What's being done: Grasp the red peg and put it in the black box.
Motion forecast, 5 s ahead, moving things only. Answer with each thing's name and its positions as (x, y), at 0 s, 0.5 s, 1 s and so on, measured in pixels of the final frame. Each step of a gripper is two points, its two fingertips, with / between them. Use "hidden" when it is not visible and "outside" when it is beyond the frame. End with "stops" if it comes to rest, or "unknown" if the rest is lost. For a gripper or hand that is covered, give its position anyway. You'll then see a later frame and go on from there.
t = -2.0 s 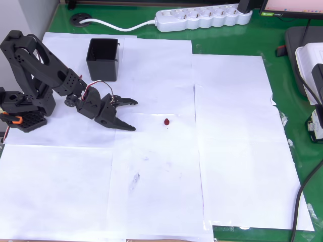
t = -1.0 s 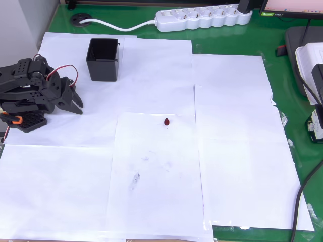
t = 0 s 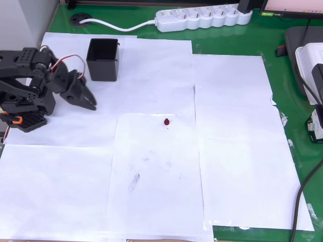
black robot gripper: (96, 109)/(96, 105) (113, 114)/(114, 109) (140, 113)/(140, 108) (143, 116)/(144, 111) (151, 116)/(151, 111) (152, 122)/(153, 110) (150, 133)/(151, 112) (150, 140)/(152, 117) (156, 138)/(156, 116) (162, 136)/(161, 114) (167, 134)/(165, 112)

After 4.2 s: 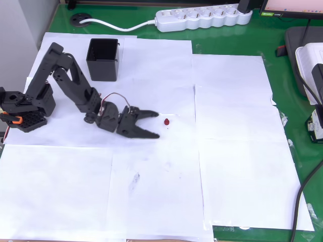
small red peg: (167, 122) (167, 122) (167, 122) (167, 122) (167, 122) (167, 122) (167, 122) (167, 122) (167, 122) (167, 123) (167, 131)
black robot gripper: (159, 137)/(158, 114) (164, 135)/(163, 113) (169, 134)/(167, 112) (172, 133)/(169, 110) (167, 133)/(165, 110) (169, 130)/(168, 110) (170, 128)/(169, 110) (170, 128)/(169, 111) (169, 128)/(168, 113) (168, 129)/(168, 116) (167, 135)/(167, 126)

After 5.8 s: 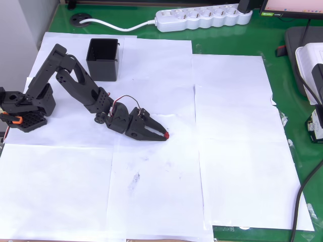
small red peg: (167, 135) (172, 123) (172, 78) (171, 33) (143, 26) (111, 32) hidden hidden hidden hidden hidden
black robot gripper: (166, 139)/(167, 133) (172, 127)/(173, 120) (172, 82)/(172, 75) (171, 37)/(171, 31) (144, 31)/(143, 25) (111, 37)/(111, 31) (103, 44)/(102, 38) (99, 51)/(99, 45) (102, 45)/(101, 32) (107, 47)/(106, 38) (96, 92)/(96, 87)

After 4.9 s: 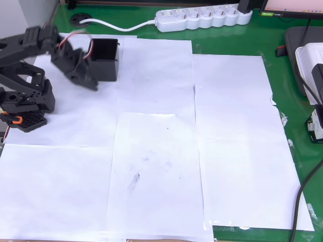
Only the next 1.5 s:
black robot gripper: (97, 90)/(97, 85) (92, 99)/(92, 94) (86, 108)/(87, 103) (81, 117)/(82, 112)

